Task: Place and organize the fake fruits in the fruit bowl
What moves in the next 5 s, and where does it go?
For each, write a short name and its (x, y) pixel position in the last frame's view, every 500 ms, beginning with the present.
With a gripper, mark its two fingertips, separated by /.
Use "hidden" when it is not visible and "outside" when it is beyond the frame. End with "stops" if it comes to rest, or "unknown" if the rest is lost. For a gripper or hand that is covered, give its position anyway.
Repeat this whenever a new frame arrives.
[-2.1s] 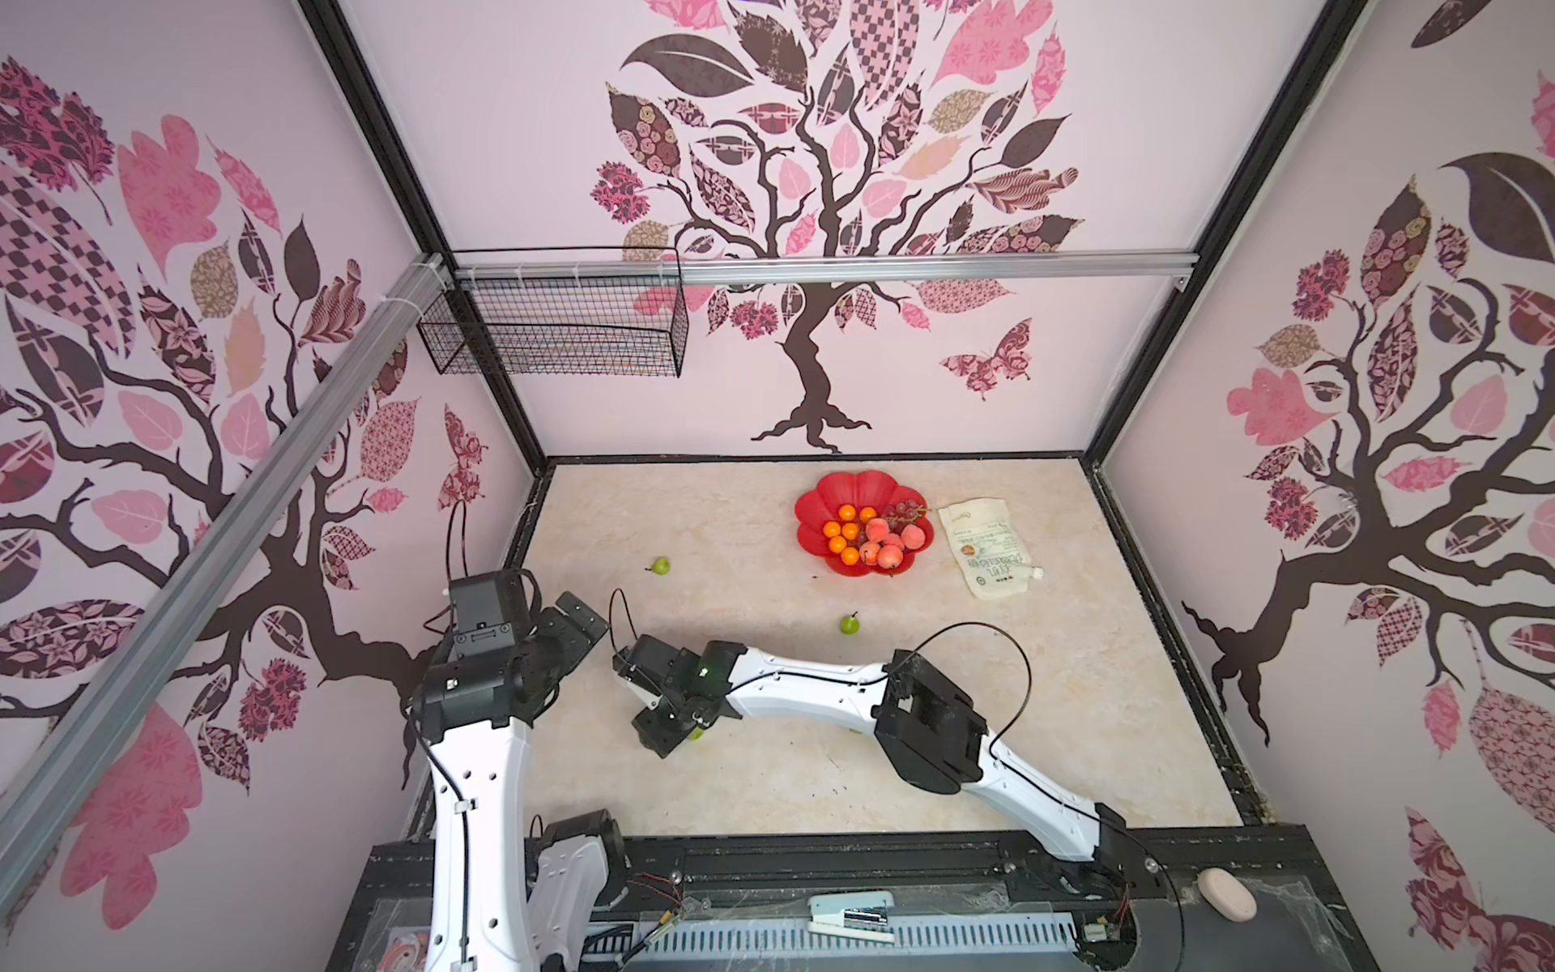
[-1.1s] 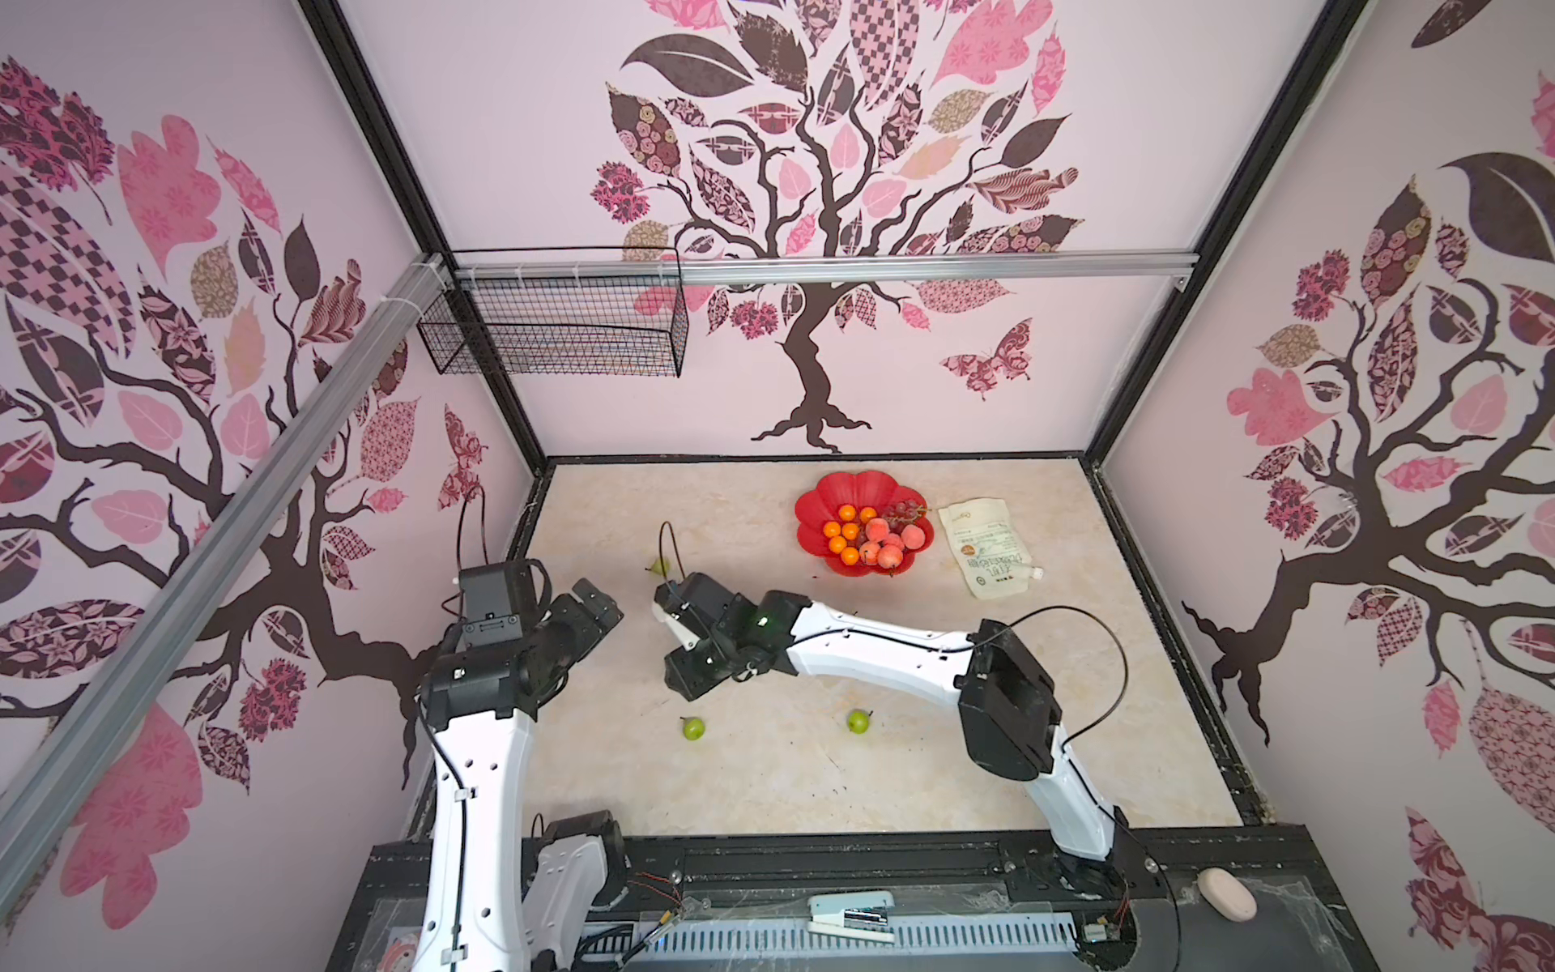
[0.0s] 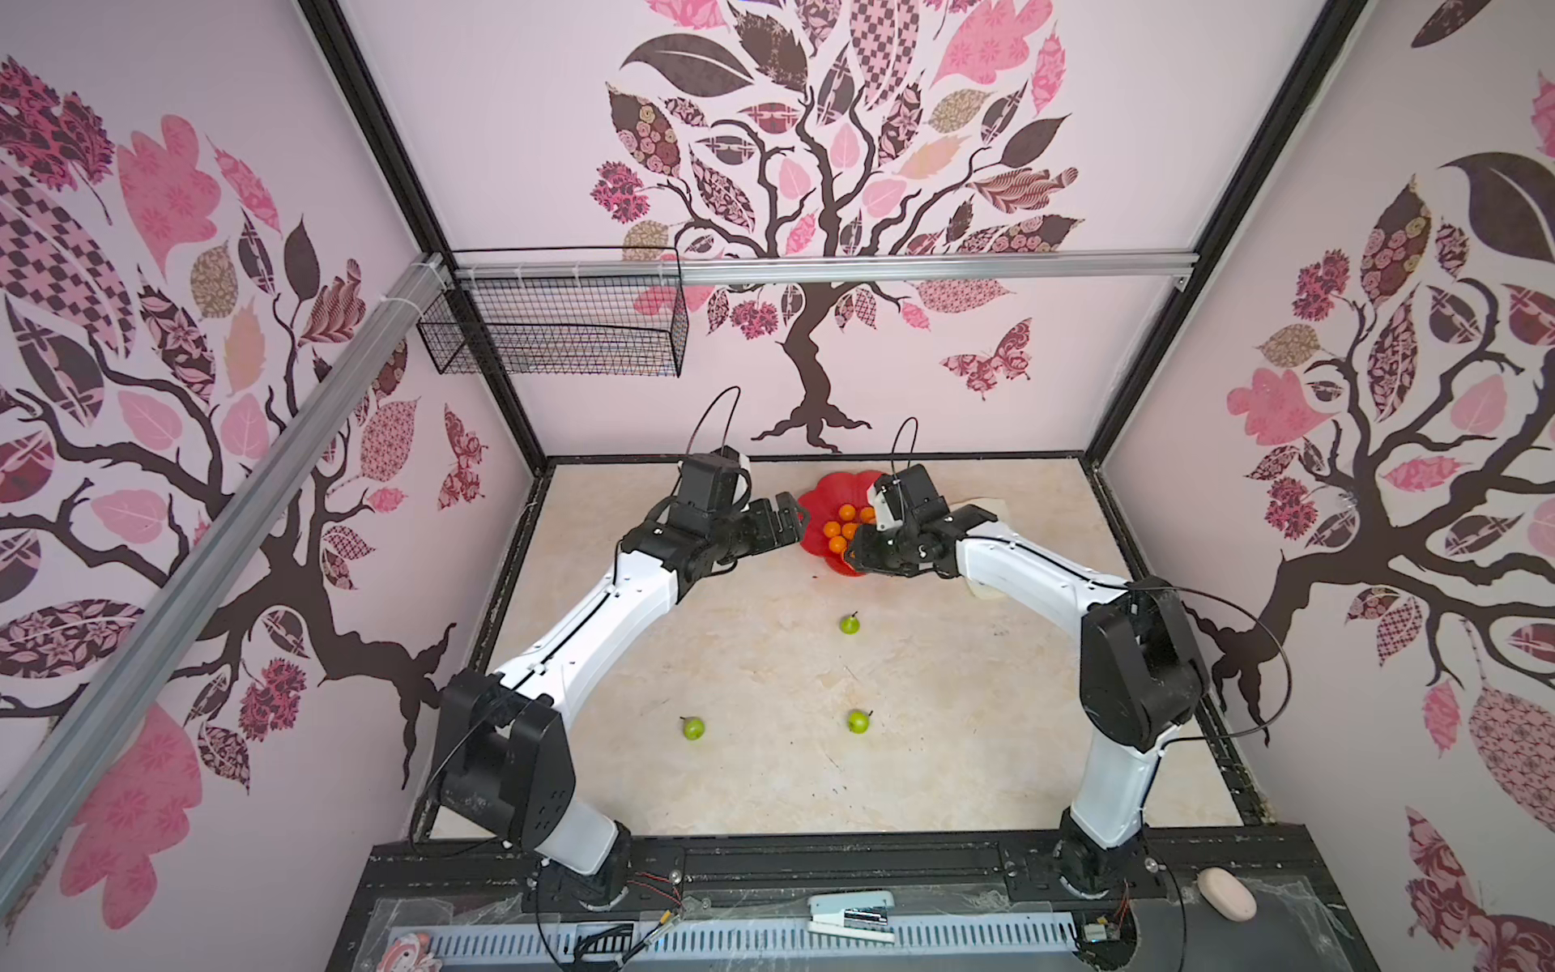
left gripper: (797, 513)/(797, 537) (811, 505)/(811, 529) (798, 494)/(792, 518) (799, 496)/(794, 522) (811, 509)/(808, 536) (822, 545)/(815, 571) (824, 569)/(809, 590) stops
right gripper: (850, 547)/(858, 569) (836, 529)/(843, 548) (829, 534)/(841, 551) (829, 535)/(841, 552) (856, 544)/(861, 565) (858, 578)/(868, 595) (847, 604)/(865, 615) stops

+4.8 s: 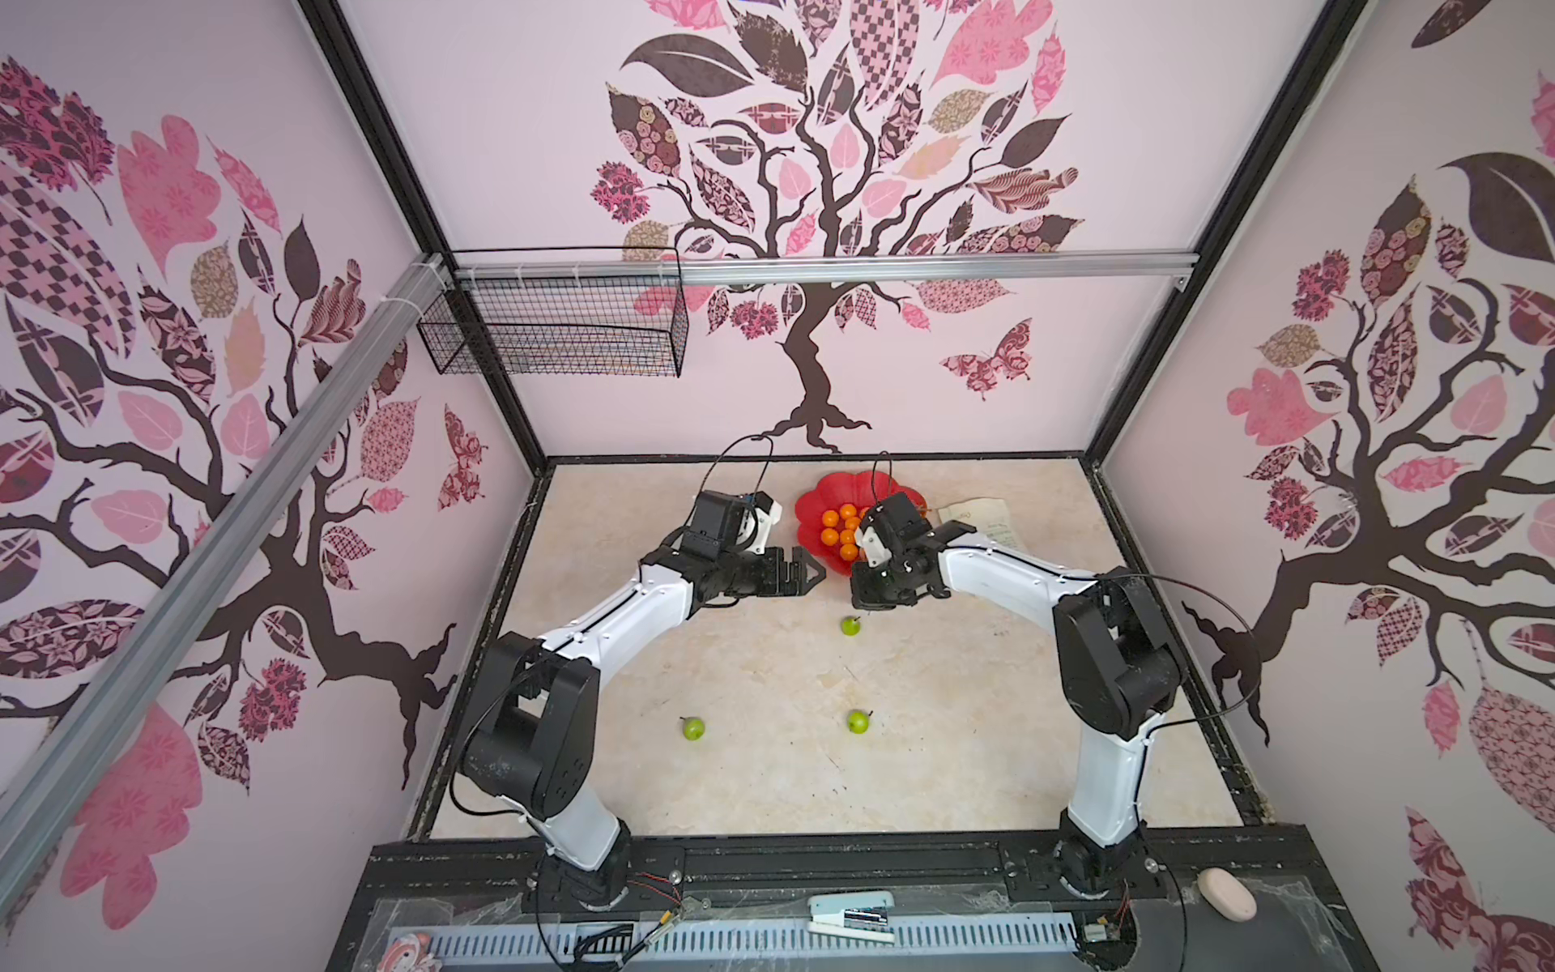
small green pear: (850, 625) (850, 627) (850, 625) (849, 625) (848, 623) (845, 617) (841, 590) (845, 530) (848, 549) stops
right gripper: (850, 600)/(865, 610) (850, 607)/(867, 614) (849, 607)/(867, 616) (846, 607)/(866, 616) (845, 609)/(865, 616) (843, 607)/(860, 615) (841, 581)/(855, 593) (845, 523)/(855, 539) (841, 537)/(858, 547) (843, 547)/(865, 554) (857, 543)/(871, 560)

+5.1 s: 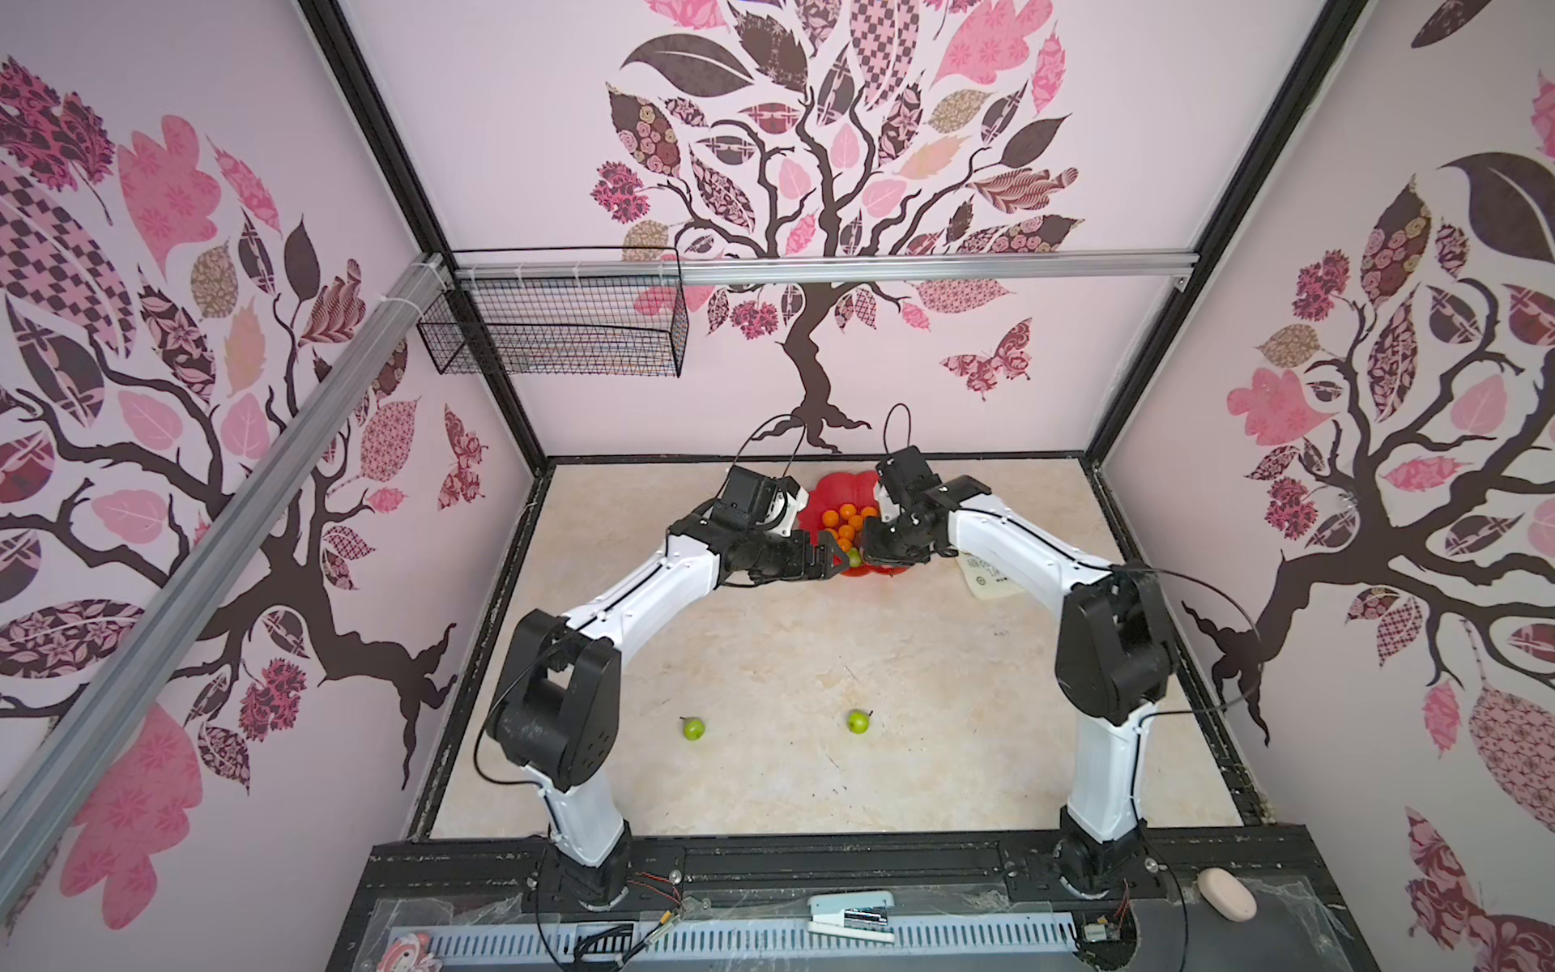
small green pear: (858, 719) (858, 719) (858, 719) hidden hidden hidden hidden hidden hidden hidden (841, 556)
left gripper: (841, 556)/(829, 578) (824, 617)/(807, 642) (821, 676)/(799, 705) (818, 679)/(797, 707) (814, 680)/(794, 710) (814, 669)/(794, 700) (812, 629)/(794, 659) (810, 571)/(796, 598) (816, 554)/(805, 578) stops
right gripper: (860, 542)/(872, 561) (880, 615)/(889, 637) (853, 688)/(870, 705) (849, 705)/(871, 718) (848, 719)/(870, 729) (846, 714)/(865, 726) (841, 669)/(857, 682) (833, 593)/(847, 608) (827, 556)/(841, 571) (826, 542)/(845, 554) (824, 544)/(848, 556)

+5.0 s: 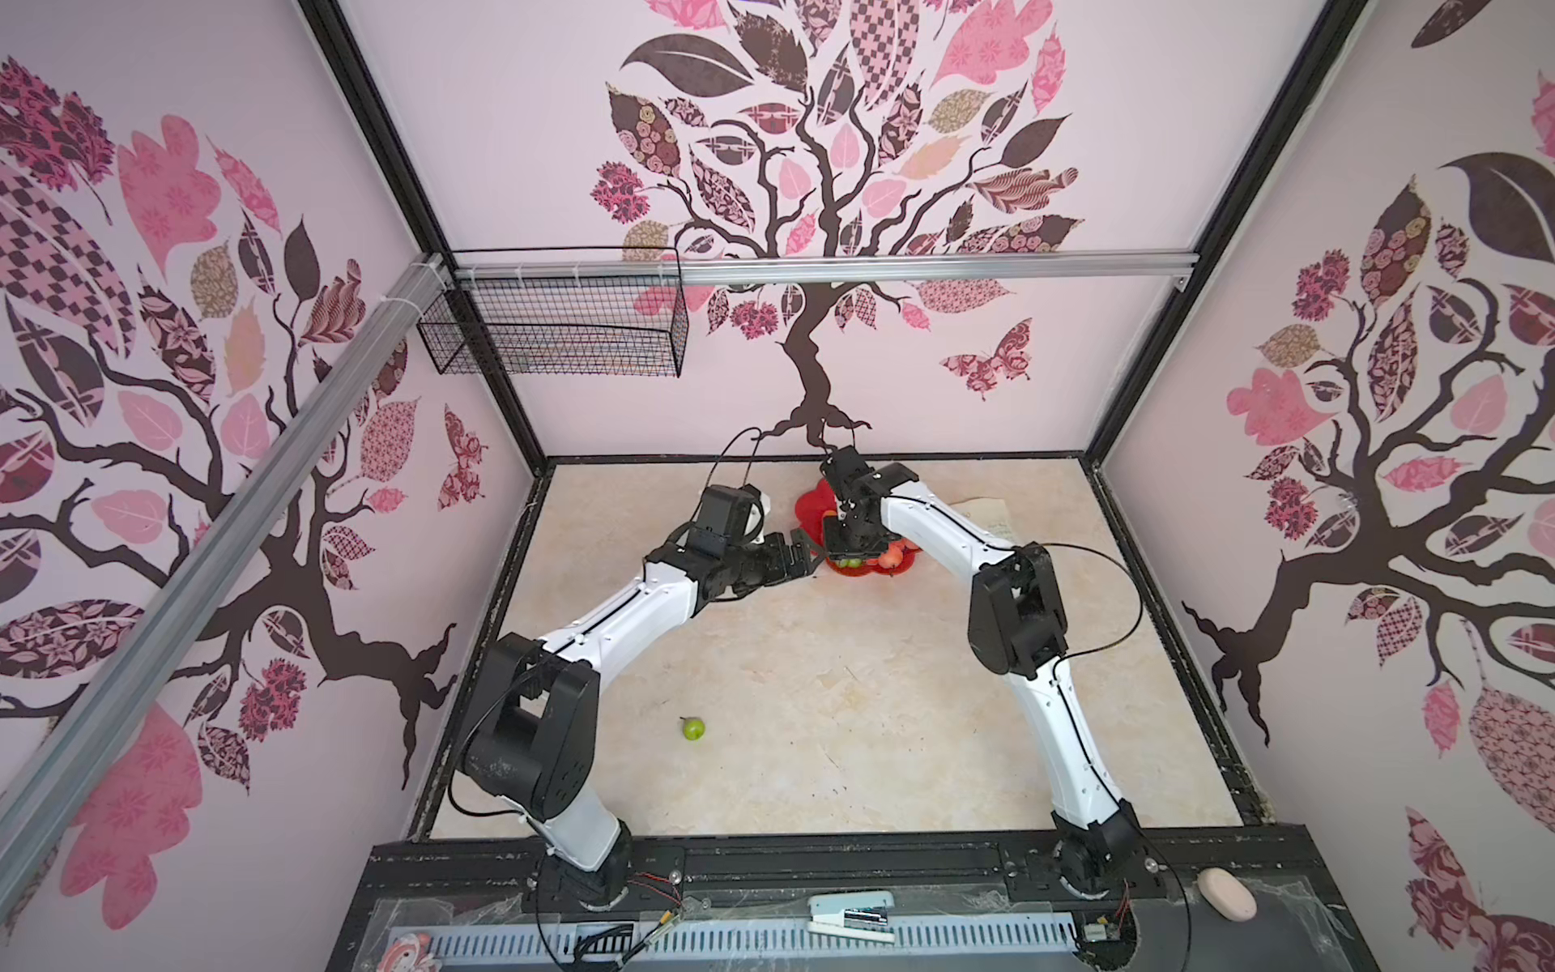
left gripper: (819, 552)/(809, 573) (807, 547)/(797, 573) (761, 578)/(746, 607) (708, 615)/(691, 642) (664, 646)/(644, 673) (657, 657)/(633, 686) (654, 668)/(627, 700) (654, 668)/(627, 700) (654, 666)/(627, 698) (654, 665)/(627, 696) (669, 645)/(647, 674)
right gripper: (824, 544)/(848, 556) (833, 552)/(850, 566) (799, 589)/(814, 607) (745, 644)/(761, 663) (699, 690)/(717, 709) (686, 703)/(708, 719) (678, 717)/(703, 728) (678, 727)/(704, 735) (680, 727)/(701, 738) (680, 725)/(697, 740) (700, 710)/(716, 726)

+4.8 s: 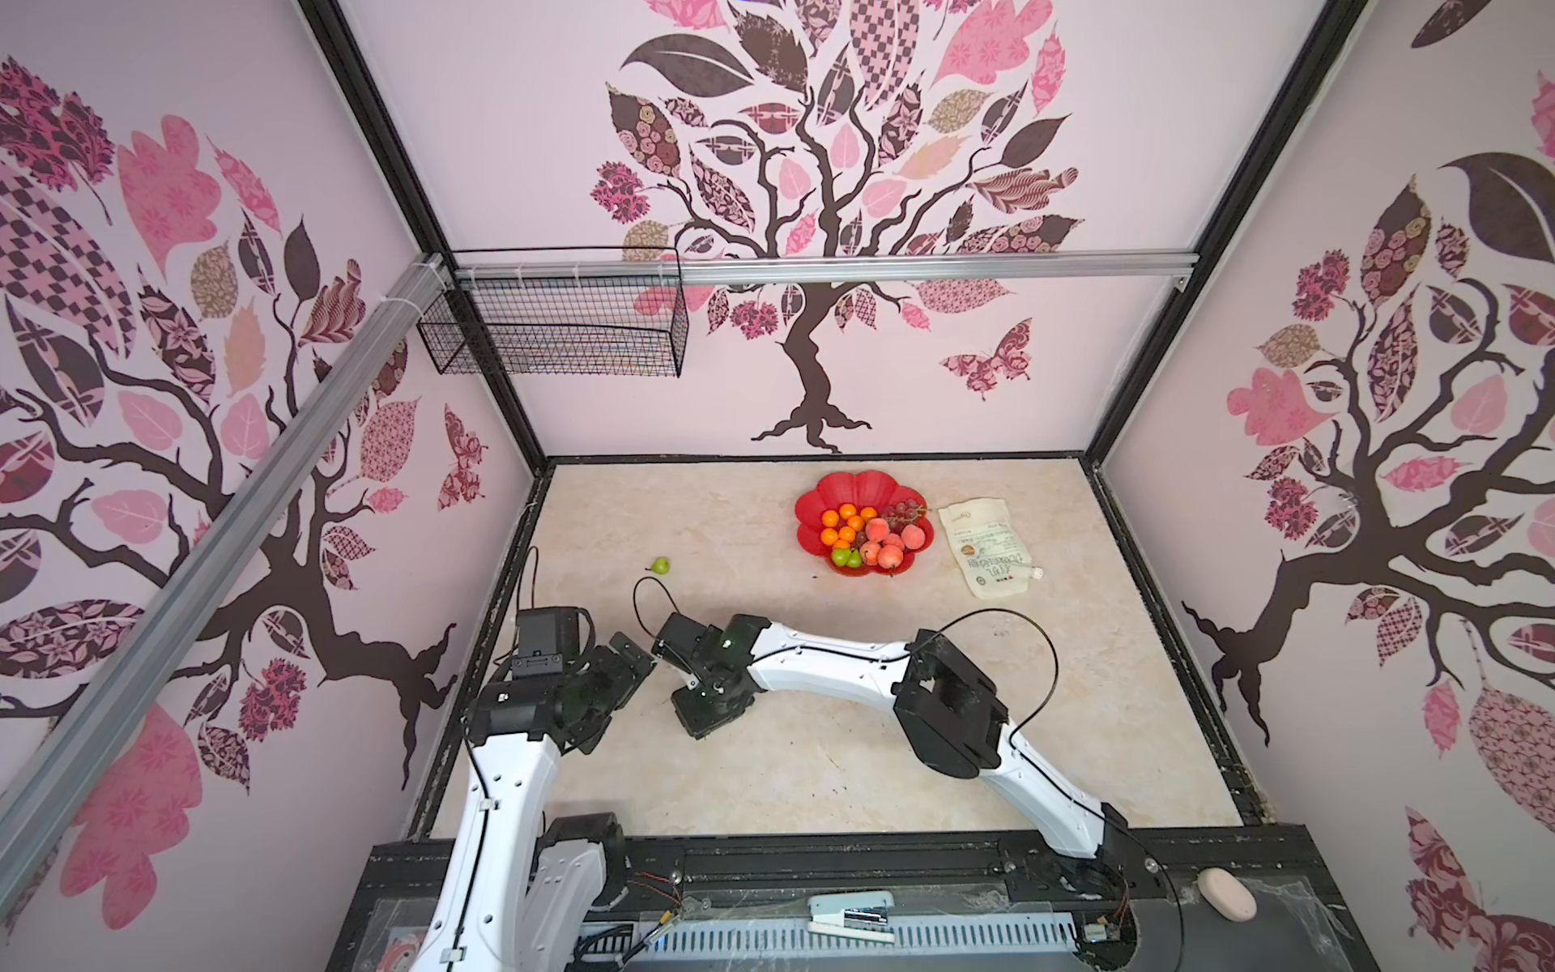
left gripper: (654, 661)/(629, 693) (692, 622)/(673, 646) (737, 596)/(720, 619) (781, 570)/(767, 593) (817, 550)/(805, 571) (819, 552)/(807, 573) (765, 538)/(761, 560) (712, 525)/(714, 547) (675, 538)/(659, 557) (678, 540)/(655, 552) (684, 552)/(654, 556)
right gripper: (680, 722)/(697, 736) (729, 693)/(743, 710) (770, 641)/(784, 657) (811, 590)/(825, 605) (843, 549)/(858, 564) (841, 549)/(860, 564) (833, 542)/(849, 559) (826, 535)/(838, 554) (774, 563)/(788, 584) (754, 573)/(772, 598) (757, 573)/(776, 596)

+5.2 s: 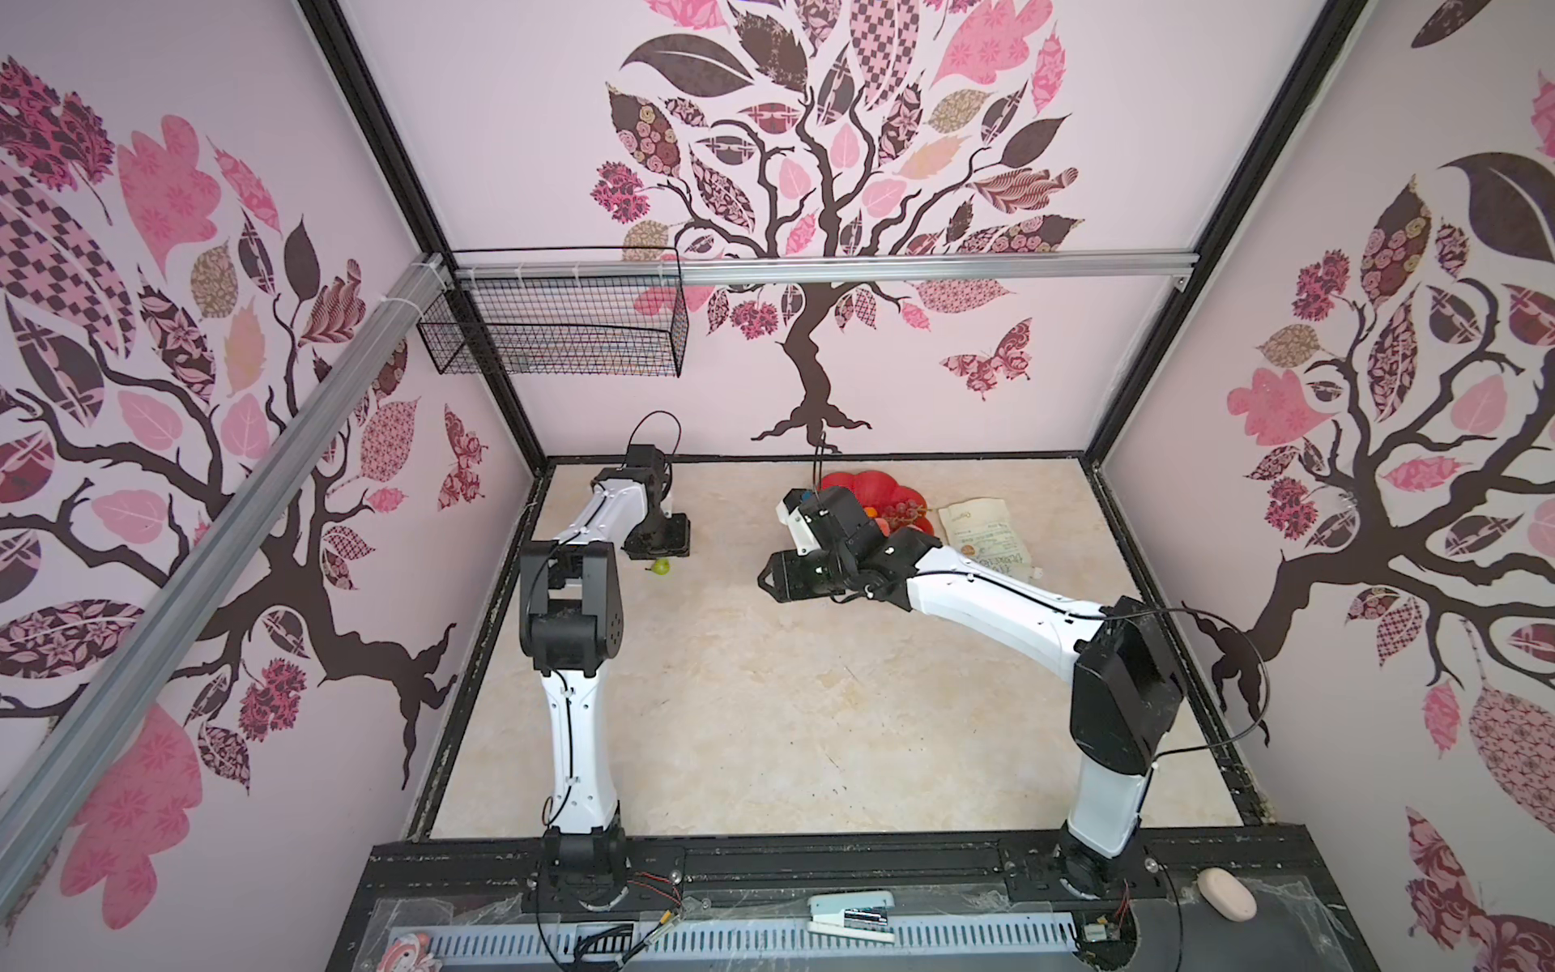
small green pear: (658, 566) (660, 568) (657, 569) (656, 569) (660, 569) hidden hidden hidden hidden hidden (831, 544)
left gripper: (685, 552)/(654, 556) (683, 560)/(650, 565) (677, 569)/(645, 570) (674, 571)/(646, 571) (675, 569)/(648, 571) (699, 553)/(674, 557) (775, 529)/(754, 536) (818, 532)/(799, 537) (831, 540)/(812, 545) (838, 537)/(816, 544) (850, 496)/(841, 515)
right gripper: (758, 578)/(777, 600) (758, 580)/(777, 602) (760, 583)/(779, 605) (761, 585)/(780, 609) (761, 586)/(780, 610) (800, 570)/(817, 592) (853, 553)/(867, 575) (886, 540)/(897, 562) (897, 537)/(909, 559) (909, 539)/(921, 561) (943, 525)/(960, 547)

